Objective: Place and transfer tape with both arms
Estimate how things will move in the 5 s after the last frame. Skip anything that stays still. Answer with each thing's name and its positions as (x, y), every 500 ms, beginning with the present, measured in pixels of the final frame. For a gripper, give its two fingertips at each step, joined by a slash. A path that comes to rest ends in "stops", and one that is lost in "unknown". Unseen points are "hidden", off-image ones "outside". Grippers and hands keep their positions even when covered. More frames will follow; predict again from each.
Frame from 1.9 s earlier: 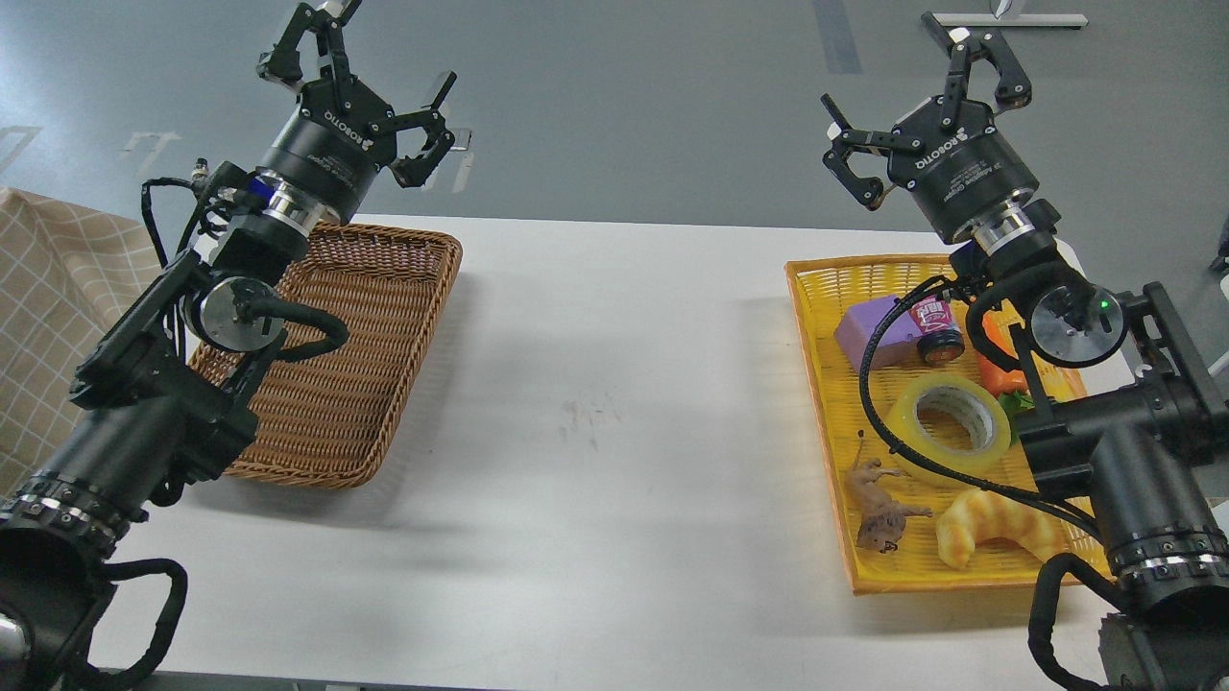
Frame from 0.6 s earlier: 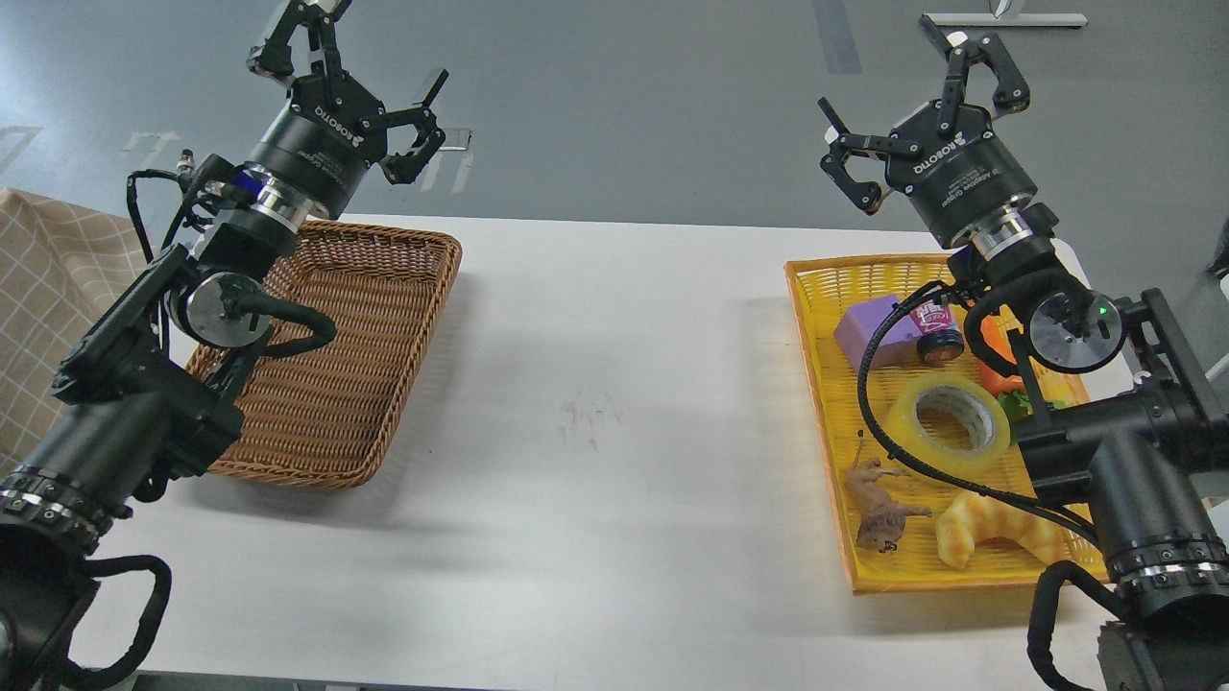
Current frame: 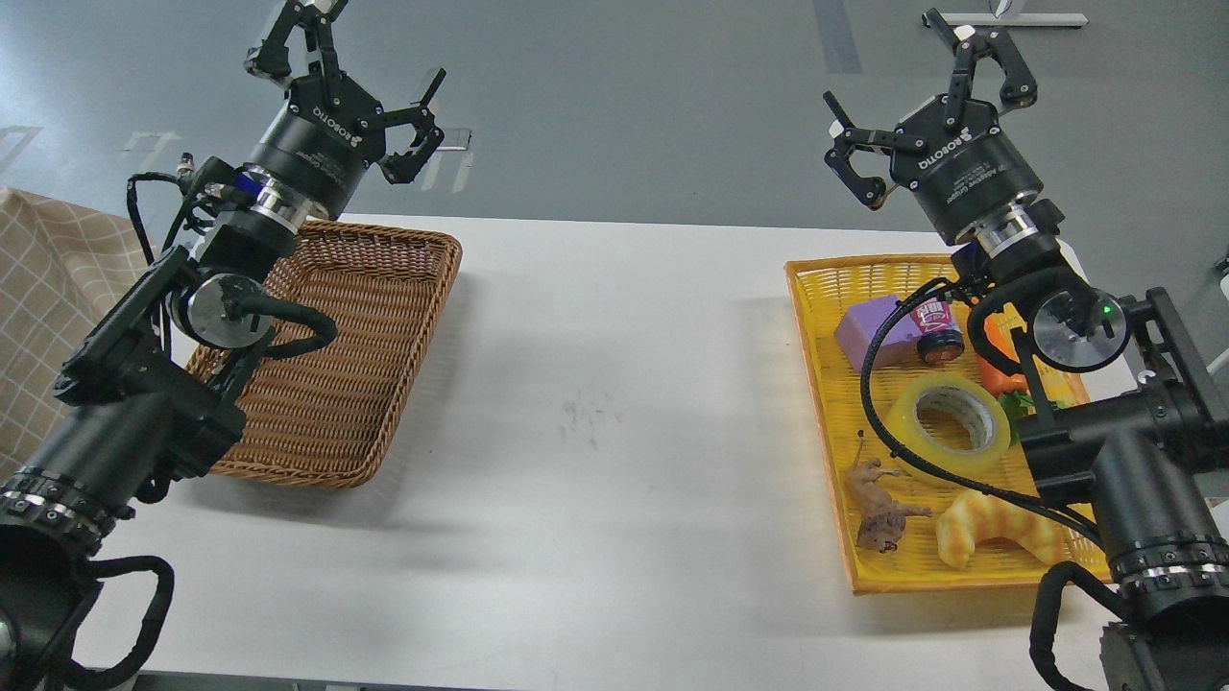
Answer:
robot's right gripper: (929, 18)/(834, 91) (929, 20)/(835, 93) (872, 65)/(802, 148) (861, 140)/(859, 220) (930, 196)/(974, 248) (1037, 221)/(1104, 257) (1069, 273)/(1143, 305) (1026, 349)/(1104, 365) (992, 372)/(1057, 377) (963, 393)/(1026, 393) (966, 411)/(1023, 411)

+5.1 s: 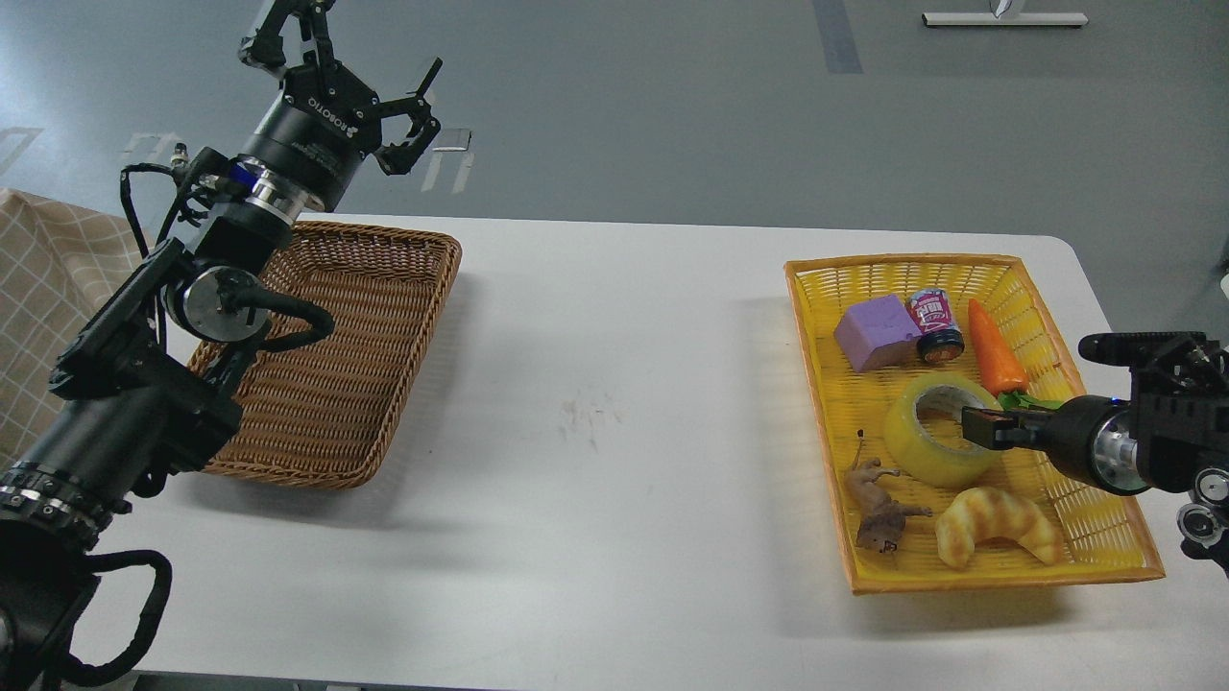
yellow tape roll: (945, 430) (943, 430) (931, 388) (916, 331) (890, 274) (791, 287) (692, 311) (615, 357) (630, 374) (638, 378) (645, 382)
robot's right gripper: (966, 413)/(1019, 413) (979, 413)/(999, 413) (987, 410)/(987, 410) (967, 346)/(967, 346) (951, 251)/(952, 251) (849, 262)/(850, 262) (723, 280)/(724, 279) (635, 332)/(640, 330) (669, 343)/(674, 341) (669, 348)/(684, 343) (659, 356)/(697, 343)

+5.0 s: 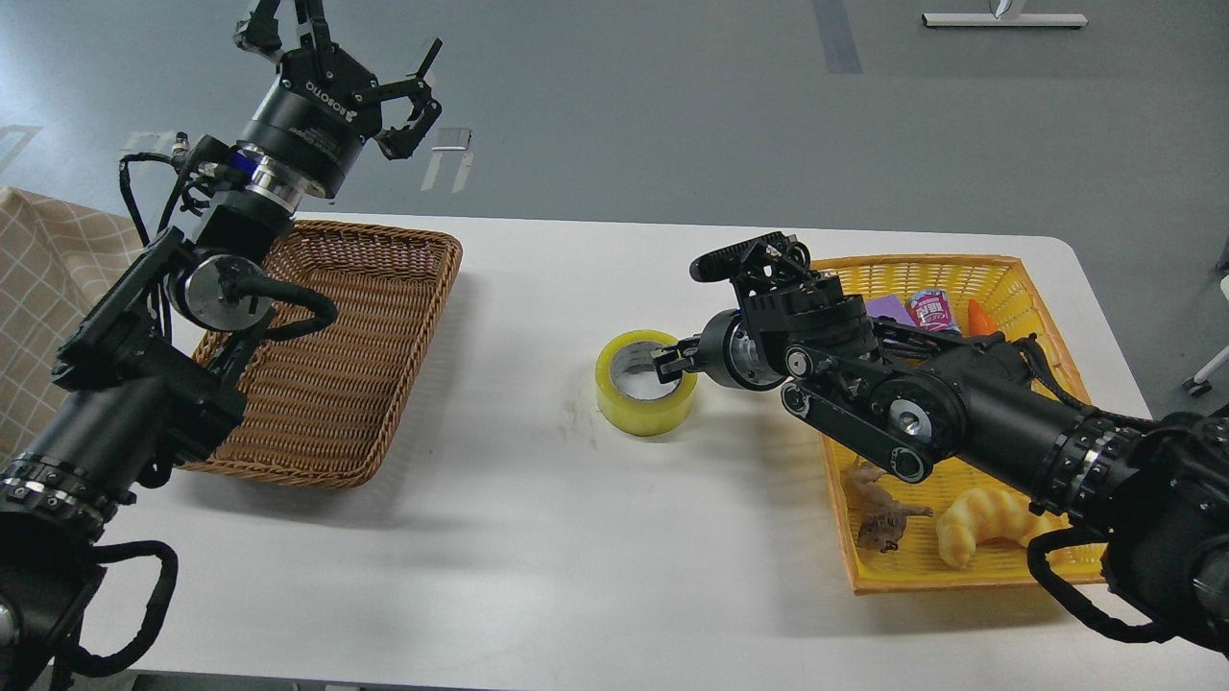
robot's left gripper: outside/(426, 37) outside/(427, 37) outside/(429, 44) outside/(433, 49) outside/(421, 46) outside/(429, 49) outside/(443, 63) outside/(488, 79) (560, 102)/(520, 137) (599, 228)/(539, 227) (616, 324)/(555, 293)
robot's right gripper: (659, 356)/(697, 343) (628, 324)/(697, 309) (665, 166)/(733, 184) outside/(880, 90) outside/(911, 55) outside/(920, 61) outside/(904, 78) (1001, 5)/(900, 84) (1005, 4)/(902, 82) (1006, 16)/(904, 92) (1009, 22)/(907, 97)

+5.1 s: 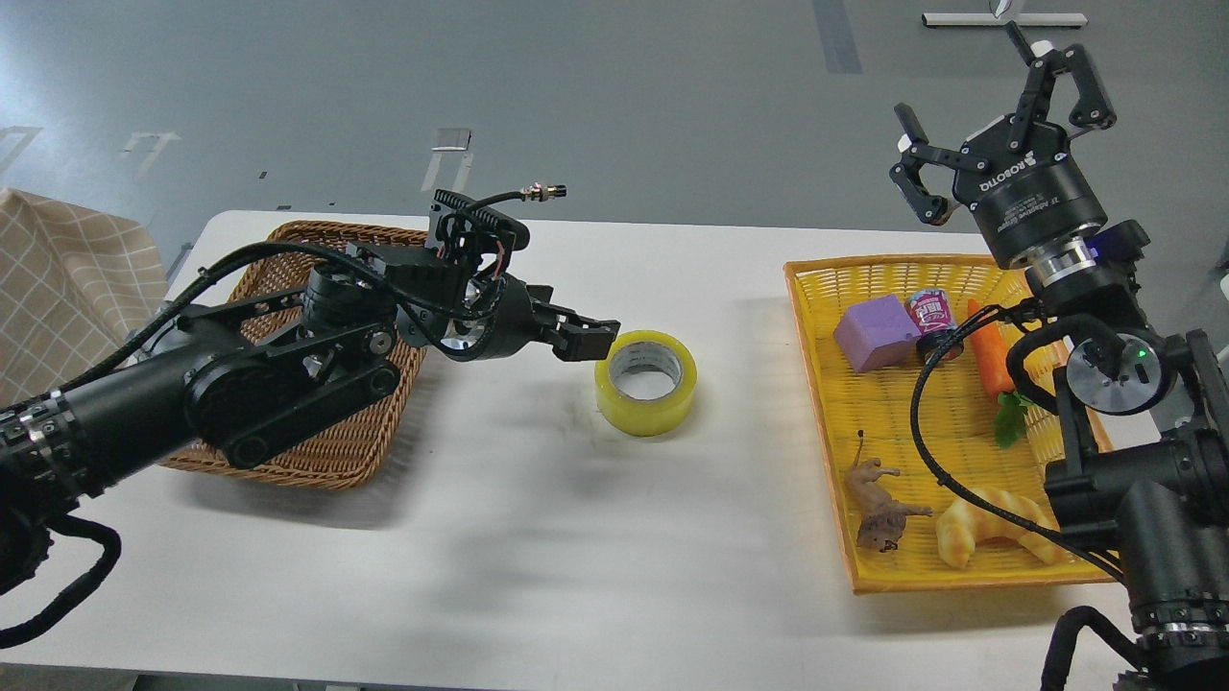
yellow tape roll: (645, 382) (645, 382) (645, 382) (645, 382) (645, 382) (643, 369) (588, 319) (505, 267) (423, 234) (349, 276) (312, 345)
robot's left gripper: (616, 327)/(555, 295) (656, 322)/(593, 289) (659, 351)/(597, 321) (651, 369)/(591, 338) (619, 368)/(619, 368) (622, 344)/(622, 344) (598, 278)/(598, 278) (504, 211)/(504, 211) (395, 210)/(395, 210) (312, 248)/(312, 248) (283, 325)/(283, 325)
robot's right gripper: (1009, 29)/(907, 102) (1013, 85)/(916, 151) (1034, 108)/(936, 170) (1036, 118)/(939, 180) (1036, 120)/(939, 181) (1033, 121)/(936, 182) (1033, 117)/(935, 178) stops

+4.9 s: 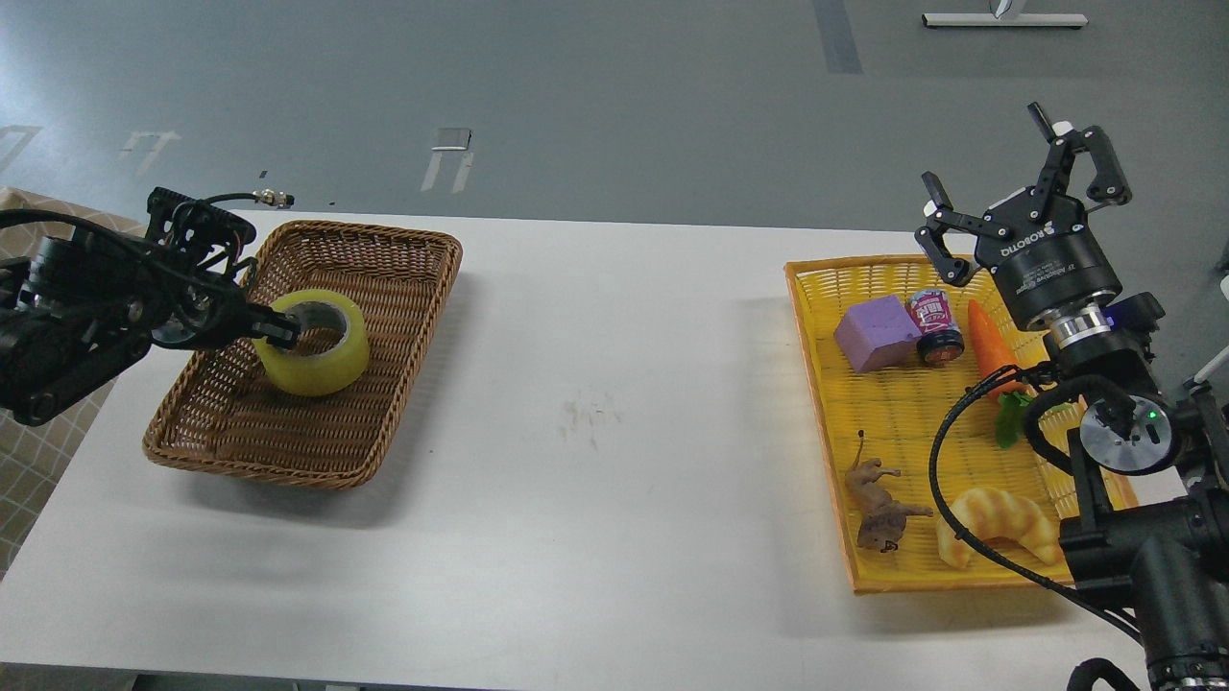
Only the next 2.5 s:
robot's left gripper: (289, 314)/(289, 314) (306, 334)/(258, 321) (323, 215)/(263, 216) outside/(404, 5) outside outside/(470, 63)
robot's right gripper: (1032, 109)/(934, 171) (1032, 109)/(934, 171) (1032, 109)/(934, 171) (1046, 73)/(943, 139) (1044, 4)/(935, 79) (991, 21)/(899, 98)

